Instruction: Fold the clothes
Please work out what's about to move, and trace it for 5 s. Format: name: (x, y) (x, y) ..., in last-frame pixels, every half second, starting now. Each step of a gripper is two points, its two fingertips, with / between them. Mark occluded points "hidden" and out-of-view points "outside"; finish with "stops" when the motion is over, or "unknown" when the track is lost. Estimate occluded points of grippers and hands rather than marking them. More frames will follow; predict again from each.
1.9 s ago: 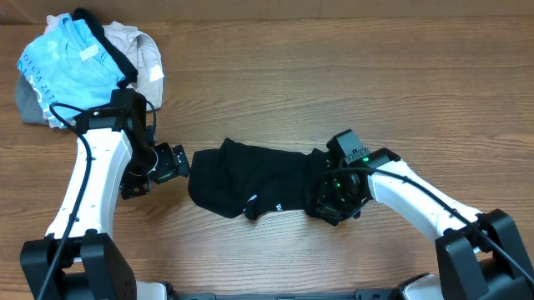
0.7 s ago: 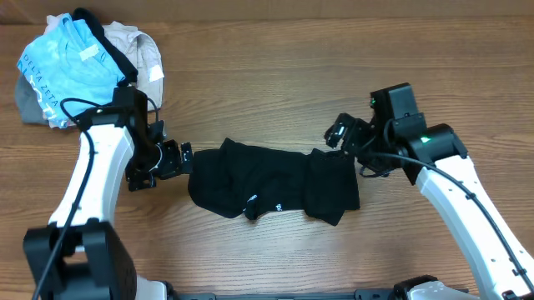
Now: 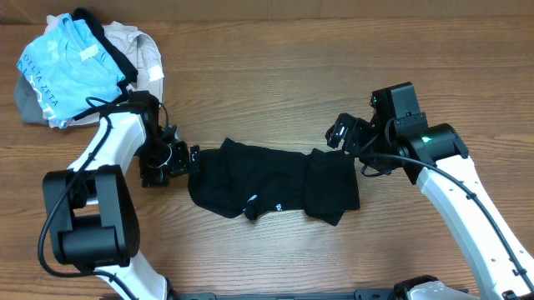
black garment: (274, 180) (274, 180) (274, 180) (276, 180) (280, 179) (277, 177) (248, 177) (219, 177) (219, 177) (228, 177) (236, 177)
robot's left gripper: (170, 185)/(205, 174) (175, 188)/(208, 176) (187, 183)/(216, 170) (198, 180)/(224, 165) (220, 176)/(246, 165) (237, 172)/(245, 169) (238, 174)/(238, 173) (173, 179)/(173, 179) (162, 162)/(162, 161) (212, 167)/(212, 167) (229, 166)/(236, 166)

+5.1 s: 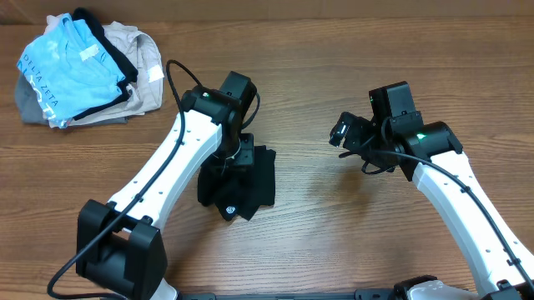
robot's left gripper: (230, 167)/(239, 167) (243, 173)/(255, 173) (240, 168)/(274, 169) (245, 156)/(280, 159) (227, 163)/(260, 163) (253, 170)/(283, 171) (273, 180)/(274, 180) (277, 189)/(295, 191) (269, 173)/(295, 175) (212, 173)/(260, 165) (215, 192)/(256, 174)

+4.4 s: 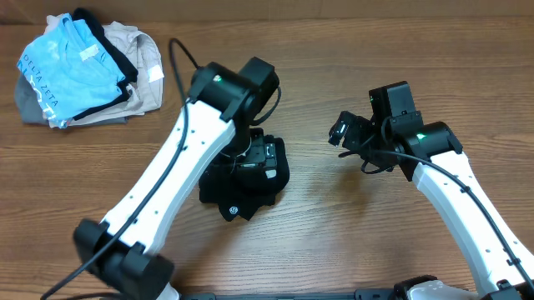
robot's left gripper: (214, 172)/(261, 167) (214, 189)/(257, 172) (221, 199)/(255, 179) (238, 184)/(253, 175) (253, 169)/(253, 169) (259, 180)/(262, 179) (230, 173)/(269, 161) (256, 196)/(261, 195) (262, 194)/(266, 193) (267, 213)/(267, 213) (263, 140)/(263, 140)

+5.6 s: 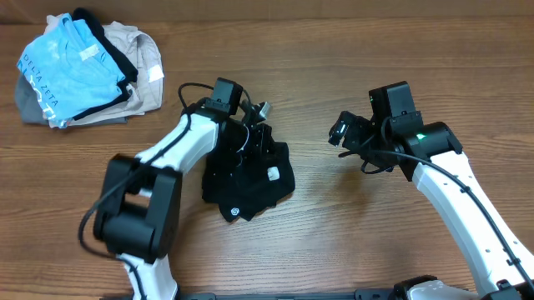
robot's left gripper: (281, 153)/(281, 153) (275, 158)/(275, 158) (267, 150)/(268, 149) (254, 193)/(256, 193) (258, 202)/(260, 200) (257, 196)/(263, 192) (197, 158)/(229, 149) (180, 172)/(212, 163) (189, 179)/(216, 170) (202, 176)/(223, 164) (213, 174)/(227, 161)

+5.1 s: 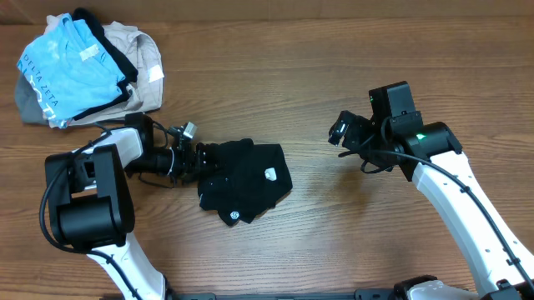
black garment: (244, 178) (247, 180) (252, 182) (249, 163) (229, 121) (194, 94) (152, 75) (111, 56) (85, 51) (82, 60) (78, 63)
robot's left gripper: (214, 174)/(226, 164) (217, 176)/(230, 166) (232, 180)/(234, 179) (233, 161)/(235, 161) (207, 114)/(208, 114) (158, 73)/(160, 73) (117, 31)/(119, 30) (82, 32)/(85, 31) (53, 60)/(56, 58) (27, 99)/(57, 78) (1, 84)/(32, 61)

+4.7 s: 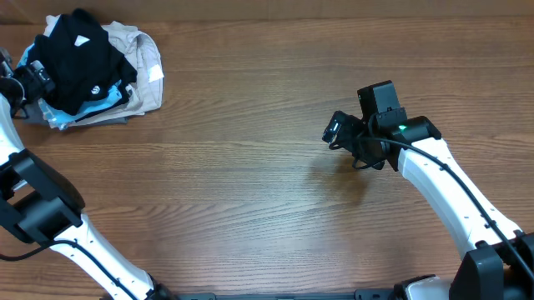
robot's left gripper: (22, 103)/(54, 79) outside (59, 29)/(59, 29) (105, 50)/(105, 50) (90, 22)/(100, 8) (95, 52)/(115, 32) (124, 142)/(170, 154) (171, 207)/(216, 238) (193, 220)/(229, 269) (188, 218)/(226, 266) (187, 218)/(226, 265)
robot's right gripper: (325, 134)/(360, 152) (326, 135)/(360, 153) (325, 135)/(360, 153) (325, 135)/(360, 152) (325, 135)/(359, 154) (338, 142)/(372, 164) (362, 190)/(394, 212) (387, 221)/(414, 245) (410, 228)/(433, 248) (430, 222)/(455, 248) (430, 225)/(456, 252)

